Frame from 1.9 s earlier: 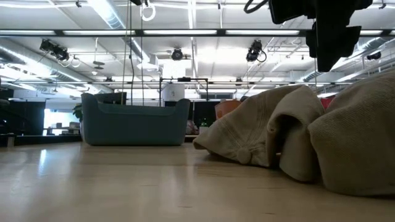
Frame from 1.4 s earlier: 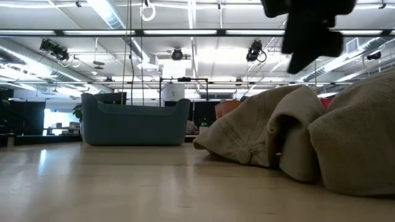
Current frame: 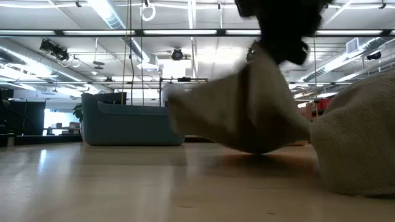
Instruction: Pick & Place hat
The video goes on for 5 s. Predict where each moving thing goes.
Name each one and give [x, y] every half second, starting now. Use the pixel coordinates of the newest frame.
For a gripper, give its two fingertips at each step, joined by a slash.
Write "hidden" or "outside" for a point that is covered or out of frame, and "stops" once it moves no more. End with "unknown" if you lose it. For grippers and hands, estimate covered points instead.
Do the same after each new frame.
tan baseball cap: [246, 108] [182, 59] [175, 48] [166, 40] [162, 31] [143, 38] [128, 54] [135, 75] [145, 94] [147, 106] [145, 111]
robot's left gripper: outside outside outside outside [163, 23]/[164, 16] [158, 23]/[158, 23] [133, 37]/[132, 37] [145, 56]/[145, 56] [157, 81]/[157, 81] [153, 97]/[152, 97] [151, 68]/[149, 68]
robot's right gripper: [253, 84]/[253, 84] [195, 37]/[195, 37] [188, 30]/[188, 30] [184, 20]/[184, 20] [179, 4]/[179, 4] [185, 13]/[187, 18] [231, 21]/[236, 30] [233, 2]/[237, 13] [233, 2]/[237, 13] [233, 2]/[237, 13] outside

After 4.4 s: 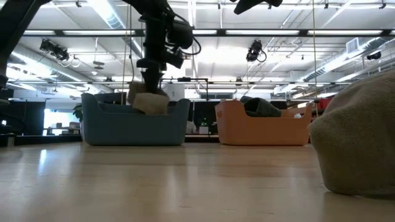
khaki baseball cap: [373, 134] [373, 134] [373, 134] [373, 134] [373, 134] [372, 132] [318, 65] [241, 84] [241, 83] [235, 83] [234, 78]
robot's left gripper: [154, 95]/[153, 95] [151, 80]/[149, 81] [159, 14]/[160, 4] outside outside outside outside outside [229, 27]/[240, 10] [226, 24]/[235, 7] outside
robot's right gripper: [233, 2]/[237, 13] outside/[245, 4] outside outside outside/[386, 103] outside [345, 10]/[344, 11] [266, 30]/[266, 30] [253, 32]/[253, 32] [253, 33]/[253, 33] [253, 26]/[253, 26]

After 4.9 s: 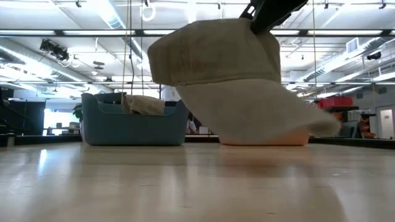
khaki baseball cap: [234, 83] [235, 56] [235, 28] [209, 30] [178, 29] [137, 36] [140, 58] [143, 80] [144, 97] stops
robot's left gripper: outside [203, 4]/outside outside [212, 3]/outside [192, 10]/[192, 10] [134, 2]/[134, 2] [136, 28]/[137, 28] [151, 69]/[151, 69] [150, 91]/[152, 92] [139, 71]/[149, 73] [138, 5]/[145, 1]
robot's right gripper: [255, 32]/[255, 32] outside outside outside outside outside outside outside outside outside outside

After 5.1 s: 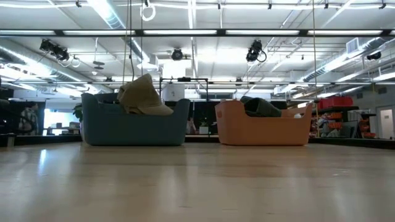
robot's left gripper: outside outside [118, 8]/outside [109, 36]/[109, 26] [102, 46]/[101, 37] [102, 44]/[98, 35] [104, 56]/[101, 48] stops
robot's right gripper: outside outside outside outside outside outside/[329, 11] [348, 5]/[330, 19] [348, 31]/[331, 43] stops

